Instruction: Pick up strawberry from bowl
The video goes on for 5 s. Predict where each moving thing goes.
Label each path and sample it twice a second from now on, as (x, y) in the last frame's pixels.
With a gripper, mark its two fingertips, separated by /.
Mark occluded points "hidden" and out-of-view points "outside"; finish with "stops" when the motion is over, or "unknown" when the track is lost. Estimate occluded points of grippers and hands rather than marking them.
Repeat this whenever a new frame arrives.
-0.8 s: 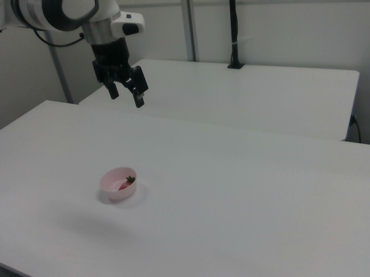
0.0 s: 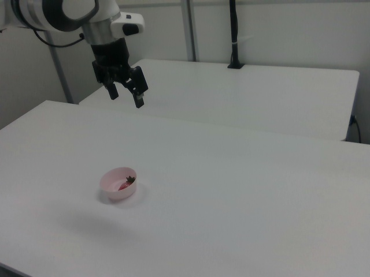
gripper: (140, 106)/(117, 99) (146, 124)/(115, 124) (137, 151)/(109, 151) (124, 170)/(104, 165) (124, 181)/(113, 177) (135, 183)/(114, 178) (136, 188)/(116, 184) (133, 189)/(122, 187) (135, 185)/(124, 183) (132, 191)/(118, 183) (128, 192)/(123, 181)

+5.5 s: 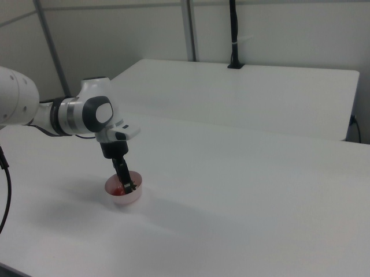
red strawberry: (123, 190) (119, 187) (118, 187) (120, 182) (124, 171) (146, 185) (172, 208) (183, 230) (190, 243) stops
gripper: (129, 192)/(124, 181) (124, 193)/(120, 181) (123, 195)/(121, 189) (125, 192)/(123, 187) (130, 178)/(127, 173) (142, 176)/(133, 174) (183, 211)/(172, 208) (204, 237)/(192, 234) (212, 237)/(184, 229) (200, 199)/(173, 190) (168, 140)/(144, 130)

